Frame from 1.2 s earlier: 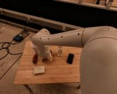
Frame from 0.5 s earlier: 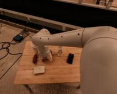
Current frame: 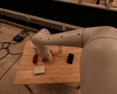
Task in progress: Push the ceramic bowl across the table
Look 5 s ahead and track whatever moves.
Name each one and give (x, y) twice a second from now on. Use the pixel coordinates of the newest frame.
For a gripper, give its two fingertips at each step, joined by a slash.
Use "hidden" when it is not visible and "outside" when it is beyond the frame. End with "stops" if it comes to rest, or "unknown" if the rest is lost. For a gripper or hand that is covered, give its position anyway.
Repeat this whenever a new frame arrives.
dark red ceramic bowl: (47, 53) (47, 53) (47, 53) (47, 53) (47, 53) (46, 52) (46, 52) (45, 51) (46, 50) (46, 49) (46, 48)
robot's right gripper: (40, 63)/(52, 61) (40, 63)/(52, 61) (40, 63)/(52, 61) (42, 66)/(52, 63) (39, 68)/(50, 65) (39, 65)/(49, 62) (39, 62)/(48, 60) (40, 60)/(49, 58) (41, 58)/(49, 56) (41, 56)/(50, 54) (42, 54)/(51, 52)

